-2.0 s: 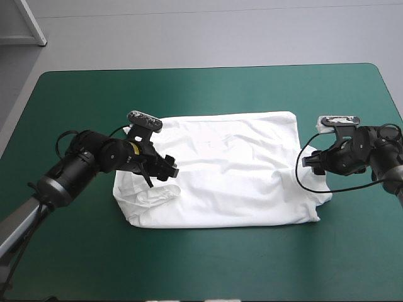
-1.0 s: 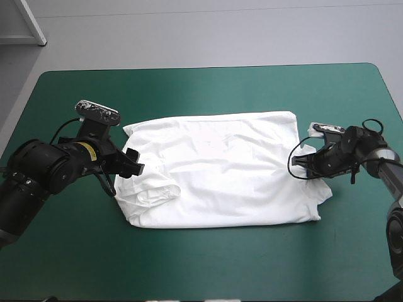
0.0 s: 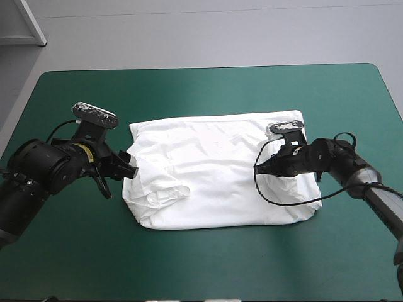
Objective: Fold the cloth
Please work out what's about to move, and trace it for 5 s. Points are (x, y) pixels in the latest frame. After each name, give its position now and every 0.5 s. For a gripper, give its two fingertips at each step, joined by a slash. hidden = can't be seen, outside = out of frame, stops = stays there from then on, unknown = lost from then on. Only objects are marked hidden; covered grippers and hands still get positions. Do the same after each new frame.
white cloth shirt: (222, 171) (222, 171) (222, 171) (222, 171) (222, 170) (219, 163) (216, 155) (213, 148) (216, 134) (213, 132) (213, 131)
left gripper: (120, 178)/(128, 157) (122, 189)/(130, 167) (125, 200)/(132, 178) (141, 223)/(146, 204) (150, 221)/(154, 206) (144, 206)/(148, 195) (138, 191)/(141, 184) (133, 173)/(136, 170) (139, 125)/(142, 121) (139, 123)/(143, 120) (142, 116)/(148, 113)
right gripper: (266, 172)/(265, 168) (284, 192)/(280, 179) (302, 211)/(294, 189) (315, 222)/(307, 198) (315, 237)/(306, 214) (305, 216)/(299, 199) (295, 195)/(291, 185) (286, 172)/(284, 168) (280, 123)/(278, 119) (273, 121)/(271, 116) (280, 113)/(276, 97)

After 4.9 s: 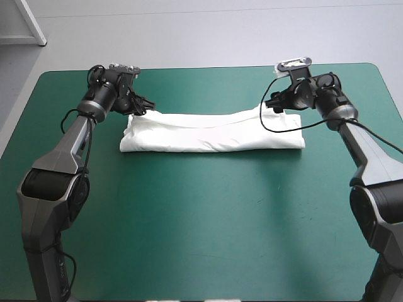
white cloth shirt: (213, 131) (213, 131) (213, 131) (212, 131) (209, 130) (210, 125) (207, 124) (196, 126) (185, 129) (177, 135) (173, 135)
left gripper: (138, 115)/(144, 111) (175, 126)/(179, 123) (205, 135)/(208, 133) (207, 137)/(211, 134) (210, 137)/(213, 135) (215, 139)/(218, 136) (212, 134)/(215, 131) (168, 124)/(171, 121) (118, 140)/(120, 137) (80, 175)/(82, 172) (80, 180)/(82, 176)
right gripper: (278, 111)/(273, 96) (301, 123)/(300, 105) (316, 131)/(317, 113) (293, 132)/(295, 118) (274, 126)/(275, 117) (265, 85)/(266, 79) (248, 81)/(249, 75) (222, 86)/(222, 80) (180, 101)/(179, 96) (148, 122)/(147, 116) (196, 117)/(192, 105)

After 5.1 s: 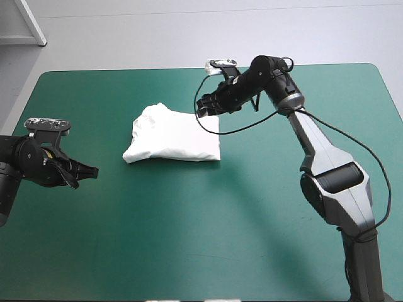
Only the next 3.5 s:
white cloth shirt: (173, 135) (173, 135) (171, 135) (211, 130) (275, 123) (326, 118) (333, 119) (336, 120)
left gripper: (81, 179)/(82, 176) (85, 178)/(87, 175) (85, 178)/(87, 175) (85, 178)/(87, 175) (86, 177)/(88, 174) (88, 175)/(90, 171) (91, 165)/(93, 162) (93, 160)/(94, 157)
right gripper: (203, 116)/(199, 103) (212, 146)/(207, 131) (207, 141)/(204, 133) (246, 136)/(245, 129) (313, 129)/(311, 122) (366, 121)/(364, 112) (370, 107)/(367, 90) (372, 98)/(369, 77)

